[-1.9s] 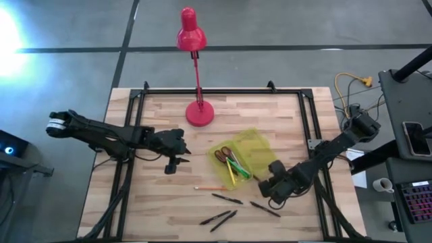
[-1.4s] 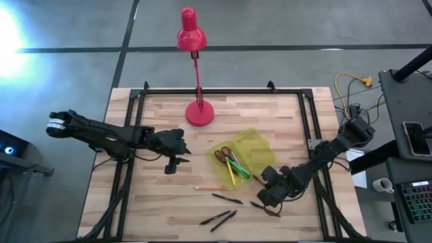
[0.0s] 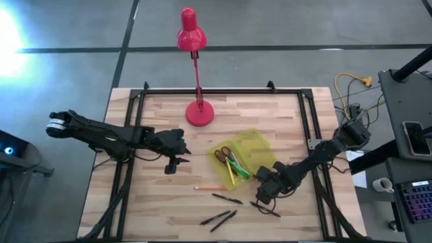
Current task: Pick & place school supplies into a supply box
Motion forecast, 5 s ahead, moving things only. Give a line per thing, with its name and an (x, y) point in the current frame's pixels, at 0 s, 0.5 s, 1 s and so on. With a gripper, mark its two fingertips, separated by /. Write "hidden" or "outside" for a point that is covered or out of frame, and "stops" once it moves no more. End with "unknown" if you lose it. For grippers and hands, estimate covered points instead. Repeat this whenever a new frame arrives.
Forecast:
brown pencil: (265, 184) (279, 200) (259, 177) (236, 167) (232, 170) stops
robot's left gripper: (191, 154)/(190, 161) (191, 154)/(190, 161) (191, 154)/(190, 161) (191, 154)/(190, 161) (192, 154)/(191, 161) (199, 156)/(199, 162) (198, 181)/(197, 188) (204, 187)/(203, 194) (205, 184)/(204, 190) (200, 186)/(199, 188) (192, 182)/(192, 182)
robot's right gripper: (265, 187)/(266, 185) (283, 205)/(283, 205) (261, 183)/(262, 182) (238, 168)/(240, 167) (243, 170)/(247, 167) (266, 187)/(271, 182) (279, 196)/(284, 192) stops

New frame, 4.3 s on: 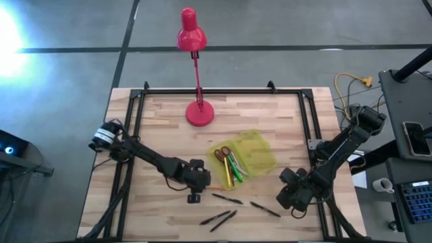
orange pencil: (211, 188) (209, 189) (203, 175) (204, 173) (205, 171) (206, 168) (204, 168) (200, 169) (204, 173) (208, 172) (207, 171)
robot's left gripper: (202, 186)/(201, 190) (194, 185)/(194, 186) (195, 166)/(195, 166) (199, 158)/(199, 158) (197, 157)/(195, 163) (198, 155)/(195, 160) (195, 159)/(193, 162) (187, 163)/(187, 163) (195, 161)/(195, 161) (198, 161)/(198, 161) (194, 159)/(190, 164)

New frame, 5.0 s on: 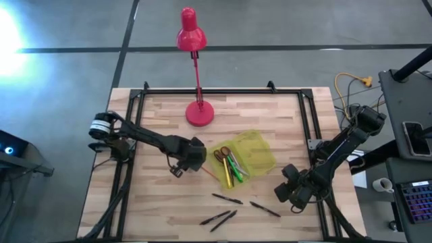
orange pencil: (207, 171) (207, 172) (207, 173) (206, 173) (197, 173) (200, 171) (201, 169) (200, 170) (201, 168) stops
robot's left gripper: (194, 159)/(190, 164) (198, 162)/(195, 166) (195, 165)/(193, 167) (192, 167)/(192, 167) (186, 165)/(186, 165) (192, 160)/(192, 160) (185, 156)/(183, 160) (183, 156)/(182, 158) (181, 158)/(181, 158) (188, 154)/(188, 154) (187, 156)/(187, 156)

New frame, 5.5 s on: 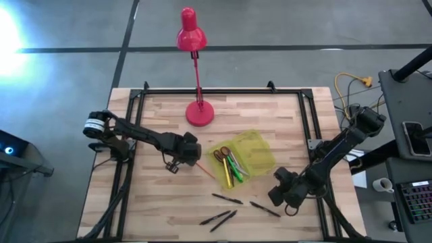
orange pencil: (203, 169) (205, 168) (203, 171) (197, 180) (190, 190) stops
robot's left gripper: (186, 156)/(186, 156) (195, 153)/(195, 153) (194, 157)/(194, 159) (189, 174)/(188, 175) (184, 175)/(183, 177) (184, 180)/(183, 183) (184, 180)/(184, 182) stops
robot's right gripper: (270, 194)/(274, 191) (255, 181)/(259, 177) (229, 175)/(233, 171) (214, 177)/(218, 174) (217, 184)/(219, 180) (211, 192)/(213, 188) (212, 189)/(213, 185) (212, 192)/(213, 190) (209, 198)/(209, 195) (209, 195)/(210, 193) (211, 195)/(212, 192)

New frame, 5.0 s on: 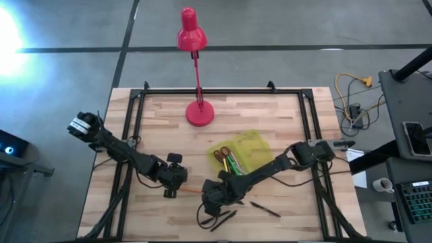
robot's left gripper: (184, 177)/(184, 179) (183, 176)/(183, 179) (183, 177)/(183, 179) (183, 177)/(183, 179) (183, 177)/(183, 179) (183, 176)/(183, 179) (181, 179)/(181, 181) (174, 186)/(173, 190) stops
robot's right gripper: (211, 195)/(212, 192) (212, 196)/(213, 194) (218, 201)/(218, 200) (214, 196)/(214, 196) (211, 195)/(212, 195) stops

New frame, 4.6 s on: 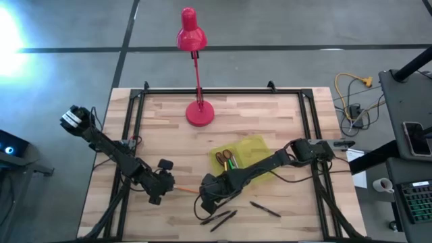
orange pencil: (187, 190) (187, 190) (187, 190) (187, 190) (187, 190) (188, 190) (188, 190) (190, 190) (191, 190) (200, 184) (215, 175)
robot's left gripper: (175, 184)/(173, 189) (175, 184)/(173, 189) (175, 183)/(173, 189) (175, 183)/(173, 189) (174, 183)/(173, 189) (175, 184)/(173, 189) (176, 186)/(175, 190) (177, 187)/(177, 188) (177, 185)/(177, 186) (181, 179)/(181, 180) (202, 164)/(202, 164)
robot's right gripper: (213, 196)/(213, 195) (211, 193)/(211, 193) (210, 193)/(210, 193) (210, 195)/(211, 194) (210, 195)/(211, 195) (211, 195)/(211, 195) (211, 195)/(211, 195) (211, 195)/(211, 195) (213, 188)/(213, 188) (233, 148)/(233, 148) (234, 156)/(234, 156)

